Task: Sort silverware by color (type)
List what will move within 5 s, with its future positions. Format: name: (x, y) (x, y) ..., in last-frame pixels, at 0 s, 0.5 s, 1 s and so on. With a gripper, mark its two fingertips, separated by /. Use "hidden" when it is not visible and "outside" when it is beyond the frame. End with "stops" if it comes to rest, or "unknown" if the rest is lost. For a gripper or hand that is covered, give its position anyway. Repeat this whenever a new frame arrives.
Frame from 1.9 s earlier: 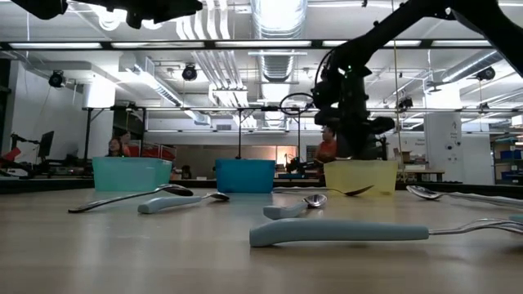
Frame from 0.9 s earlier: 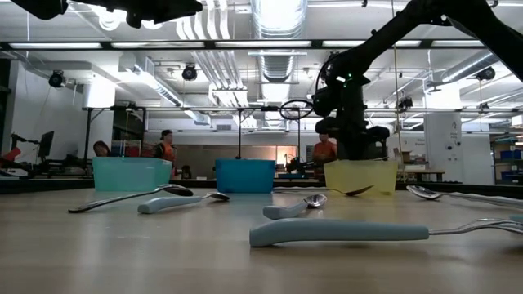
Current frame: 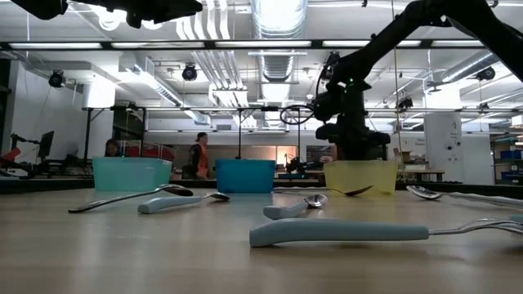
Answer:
robot's left gripper: (195, 10)/(201, 7) (195, 10)/(201, 7) (195, 10)/(201, 6) (195, 10)/(201, 6) (195, 10)/(201, 6) (195, 10)/(201, 6) (197, 28)/(201, 24) (184, 82)/(189, 75) (187, 108)/(192, 100) (185, 150)/(192, 146) (195, 172)/(203, 171)
robot's right gripper: (355, 170)/(356, 170) (352, 172)/(352, 172) (352, 172)/(352, 172) (354, 179)/(354, 179) (354, 181)/(354, 181) (352, 180)/(355, 180) (339, 152)/(342, 152) (328, 115)/(329, 115) (317, 97)/(319, 97) stops

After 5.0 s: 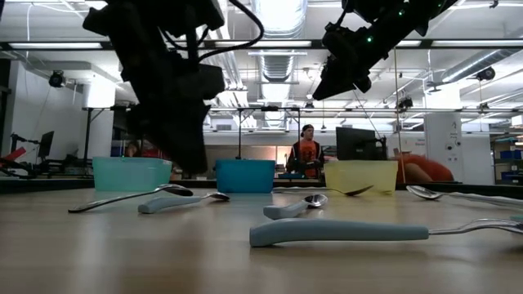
spoon with gray handle: (182, 202) (182, 202) (182, 202) (179, 201) (199, 170) (217, 130) (233, 76) (241, 54) (244, 55) (247, 56) (248, 58)
robot's left gripper: (195, 172)/(203, 171) (196, 177)/(211, 173) (200, 199)/(214, 198) (203, 201)/(208, 202) (208, 192)/(208, 192) (237, 75)/(237, 75) (245, 11)/(245, 11) (255, 22)/(255, 22) (256, 19)/(256, 19) (257, 23)/(257, 23) (257, 27)/(257, 27)
robot's right gripper: (314, 98)/(315, 99) (314, 98)/(315, 99) (314, 98)/(315, 99) (314, 98)/(315, 99) (315, 98)/(316, 99) (315, 99)/(316, 100) (295, 41)/(294, 45) outside/(295, 5) (293, 29)/(291, 32) (283, 13)/(278, 36) outside/(251, 19)

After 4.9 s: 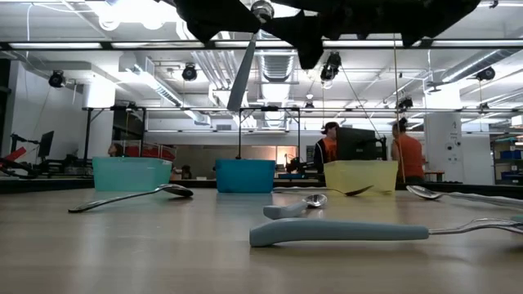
spoon with gray handle: (248, 57) (248, 62) (257, 54) (267, 47) (276, 39) (280, 47) (280, 54) (286, 60) (320, 120) (388, 211) (423, 220)
robot's left gripper: (257, 27)/(257, 27) (257, 28)/(257, 28) (247, 26)/(245, 22) (250, 20)/(243, 7) (291, 33)/(284, 20) (293, 40)/(290, 34) (290, 40)/(290, 40) (290, 39)/(290, 39) (291, 35)/(291, 35) (275, 52)/(275, 52) (262, 63)/(262, 63)
robot's right gripper: outside/(257, 23) (249, 10)/(249, 11) outside outside outside outside outside outside outside (302, 53)/(302, 54) (361, 105)/(361, 106)

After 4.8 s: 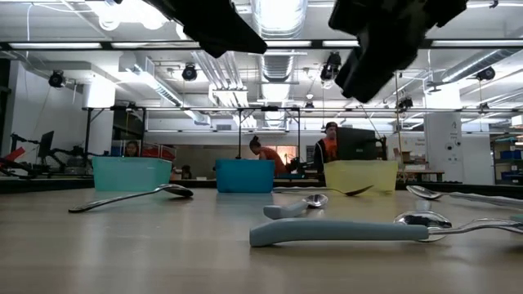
spoon with gray handle: (423, 220) (423, 220) (423, 220) (416, 220) (378, 216) (372, 186) (307, 52) hidden hidden (251, 3) (239, 10)
spoon with gray handle: (294, 207) (294, 207) (294, 207) (294, 207) (294, 207) (284, 207) (270, 206) stops
robot's left gripper: (263, 49)/(263, 49) (254, 81)/(254, 81) (259, 68)/(259, 68) (263, 39)/(263, 39) (267, 33)/(267, 33) outside outside outside outside outside (253, 15)/(255, 4)
robot's right gripper: (348, 94)/(347, 95) (389, 100)/(388, 101) (427, 135)/(409, 143) (433, 212)/(402, 208) (397, 249)/(381, 241) (360, 188)/(359, 188) (290, 28)/(289, 29) outside outside outside outside

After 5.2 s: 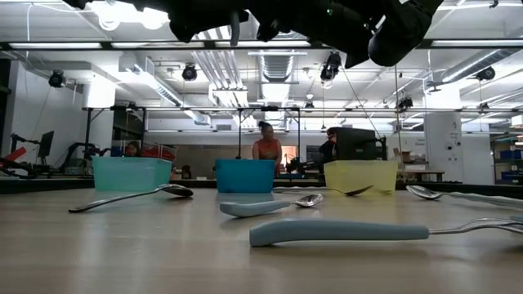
spoon with gray handle: (235, 15) (233, 17) (233, 18) (227, 21) (200, 35) (164, 70) (141, 111) (138, 132) (138, 139) (136, 146) (135, 152)
robot's left gripper: (247, 15)/(249, 5) (232, 14)/(234, 4) (234, 14)/(234, 13) (233, 13)/(233, 12) (196, 43)/(197, 43) (167, 75)/(167, 75) (133, 124)/(134, 124) (134, 135)/(134, 135) (133, 143)/(134, 143) (132, 148)/(133, 148) (126, 157)/(127, 158)
robot's right gripper: outside outside outside outside (244, 38)/(245, 45) (273, 60)/(274, 63) (290, 93)/(291, 93) (298, 104)/(299, 104) (303, 110)/(304, 110) stops

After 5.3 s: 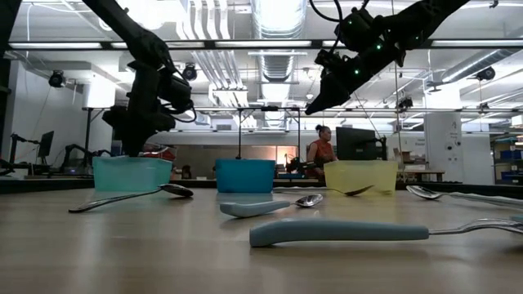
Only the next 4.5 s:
spoon with gray handle: (136, 155) (135, 170) hidden hidden hidden hidden hidden hidden hidden hidden
robot's left gripper: (129, 158)/(130, 158) (128, 170)/(129, 170) (126, 175)/(128, 175) (123, 174)/(128, 175) (164, 148)/(168, 148) (211, 97)/(213, 95) (213, 89)/(214, 87) (222, 59)/(222, 58) (218, 67)/(218, 67) (215, 73)/(214, 73)
robot's right gripper: (306, 113)/(306, 112) (307, 114)/(307, 114) (307, 114)/(307, 114) (307, 114)/(307, 114) (306, 113)/(307, 113) (310, 123)/(311, 124) (321, 126)/(322, 128) (451, 156)/(453, 156) (441, 162)/(454, 161) (454, 195)/(469, 191)

